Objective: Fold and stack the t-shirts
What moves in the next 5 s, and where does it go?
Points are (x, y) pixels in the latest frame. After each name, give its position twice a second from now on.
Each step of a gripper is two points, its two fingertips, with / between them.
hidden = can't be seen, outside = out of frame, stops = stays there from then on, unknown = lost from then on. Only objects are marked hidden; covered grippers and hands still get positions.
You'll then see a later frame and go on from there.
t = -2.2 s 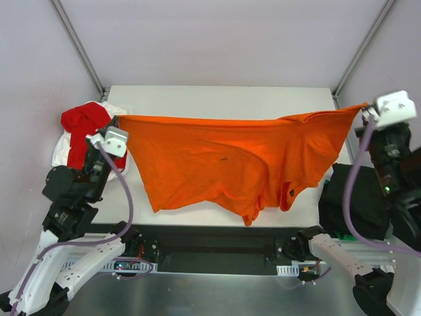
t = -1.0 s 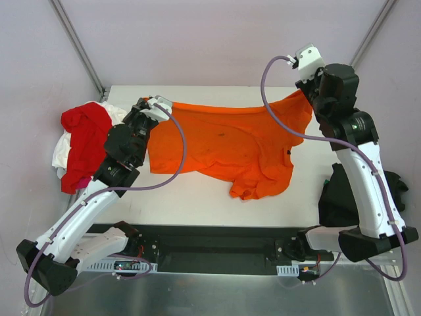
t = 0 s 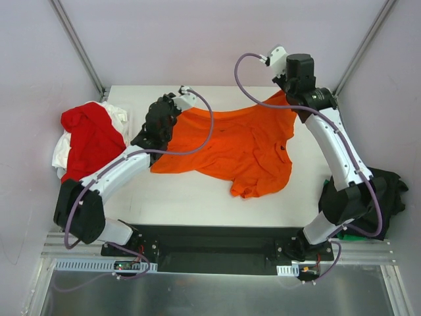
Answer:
robot's left gripper: (160, 97)/(160, 98) (168, 98)/(168, 98) (168, 93)/(168, 94) (161, 76)/(170, 88) (155, 75)/(167, 88) (165, 112)/(179, 130) (156, 133)/(169, 151) (148, 114)/(166, 129) (149, 114)/(167, 129) (149, 116)/(167, 131) (150, 121)/(167, 136)
robot's right gripper: (298, 81)/(298, 81) (288, 92)/(288, 92) (285, 95)/(285, 95) (281, 83)/(289, 77) (278, 90)/(294, 76) (257, 143)/(270, 123) (264, 191)/(272, 169) (259, 206)/(264, 185) (252, 204)/(255, 187) (247, 202)/(249, 187) (247, 201)/(248, 191)

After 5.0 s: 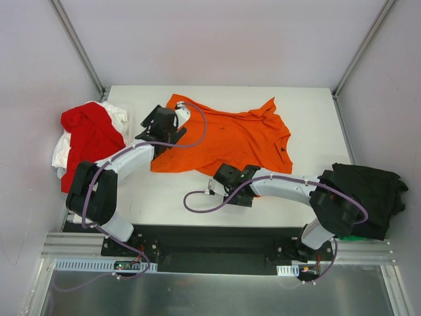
robot's left gripper: (150, 121)/(167, 135) (151, 128)/(168, 143) (153, 135)/(170, 151) (149, 160)/(163, 177) (154, 162)/(166, 179) (153, 157)/(164, 171) (158, 158)/(169, 171) (158, 163)/(169, 174) (160, 173)/(162, 175) (160, 175)/(160, 176) (156, 184)/(157, 184)
robot's right gripper: (247, 201)/(248, 190) (248, 197)/(248, 196) (249, 197)/(249, 197) (252, 197)/(252, 197) (254, 195)/(254, 195) (256, 195)/(256, 195) (257, 193)/(257, 193) (258, 193)/(258, 193) (259, 192)/(259, 192) (262, 189)/(262, 189) (268, 192)/(268, 192)

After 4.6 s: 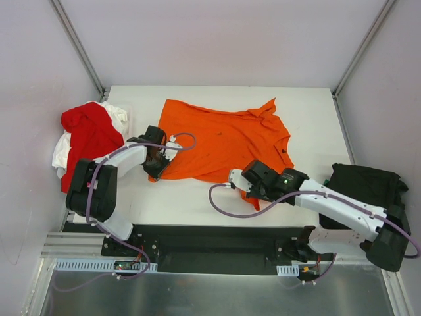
orange t-shirt: (225, 148) (224, 153) (224, 150) (225, 146) (226, 143) (226, 143) (226, 141) stops
robot's left gripper: (159, 178)/(159, 179) (157, 184)/(157, 185) (160, 167)/(161, 167) (164, 150)/(164, 151) (164, 144)/(164, 145) (165, 142)/(165, 143) (164, 139)/(164, 139) (163, 138)/(164, 139) (162, 141)/(163, 142) stops
robot's right gripper: (265, 190)/(265, 190) (269, 192)/(269, 192) (271, 173)/(271, 173) (275, 150)/(275, 150) (273, 140)/(273, 140) (273, 138)/(273, 138) (276, 136)/(276, 136) (274, 137)/(274, 137) (271, 133)/(271, 133) (267, 124)/(267, 124) (267, 127)/(267, 127)

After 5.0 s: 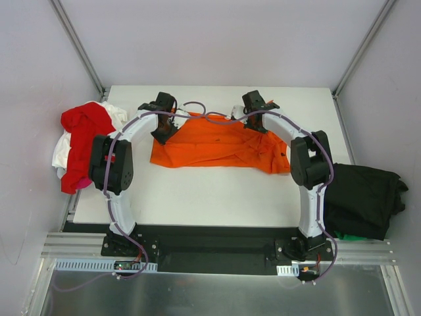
robot's left gripper: (163, 144)/(163, 144) (162, 136)/(163, 137) (156, 131)/(167, 143) (157, 100)/(172, 111) (158, 105)/(172, 115) (157, 111)/(171, 121) (157, 112)/(171, 122) (163, 118)/(175, 129) (163, 123)/(174, 134) (163, 123)/(174, 135) (161, 129)/(172, 141)
robot's right gripper: (267, 127)/(267, 127) (268, 139)/(272, 127) (269, 134)/(278, 115) (269, 119)/(283, 104) (269, 113)/(286, 103) (262, 110)/(280, 101) (263, 124)/(279, 114) (265, 126)/(281, 115) (267, 127)/(283, 115) (267, 134)/(283, 122) (269, 141)/(284, 128)

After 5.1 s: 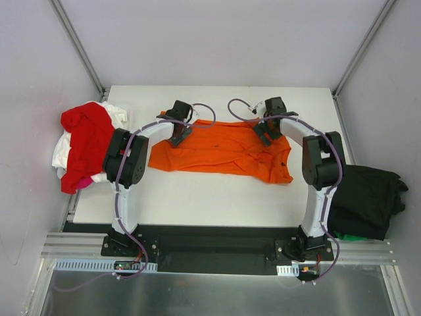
orange t-shirt: (223, 146) (223, 159) (223, 164) stops
robot's left gripper: (161, 129)/(172, 141) (163, 144)/(173, 157) (161, 151)/(171, 164) (163, 139)/(175, 152) (160, 120)/(177, 135) (150, 119)/(167, 133) (150, 120)/(168, 134) (151, 121)/(168, 135) (150, 123)/(167, 137) (151, 124)/(167, 138) (154, 127)/(170, 141)
robot's right gripper: (269, 142)/(284, 129) (271, 156)/(286, 142) (269, 169)/(284, 153) (267, 150)/(283, 135) (254, 132)/(268, 118) (251, 134)/(265, 121) (248, 138)/(260, 125) (248, 140)/(258, 130) (250, 140)/(256, 134) (254, 138)/(254, 137) (254, 138)/(254, 138)

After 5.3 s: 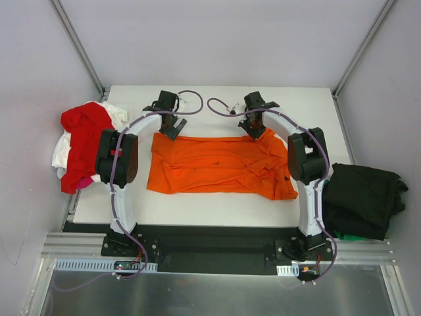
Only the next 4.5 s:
robot's left gripper: (154, 124)/(171, 136) (157, 130)/(174, 139) (157, 133)/(173, 141) (161, 136)/(169, 140) (158, 134)/(170, 139) (157, 130)/(170, 136) (155, 132)/(164, 136) (160, 134)/(161, 134) stops
robot's right gripper: (254, 139)/(254, 139) (253, 139)/(253, 139) (252, 141)/(252, 141) (252, 143)/(252, 143) (252, 144)/(252, 144) (252, 144)/(252, 144) (253, 145)/(253, 145) (253, 146)/(253, 146) (255, 143)/(255, 143) (260, 147)/(260, 147)

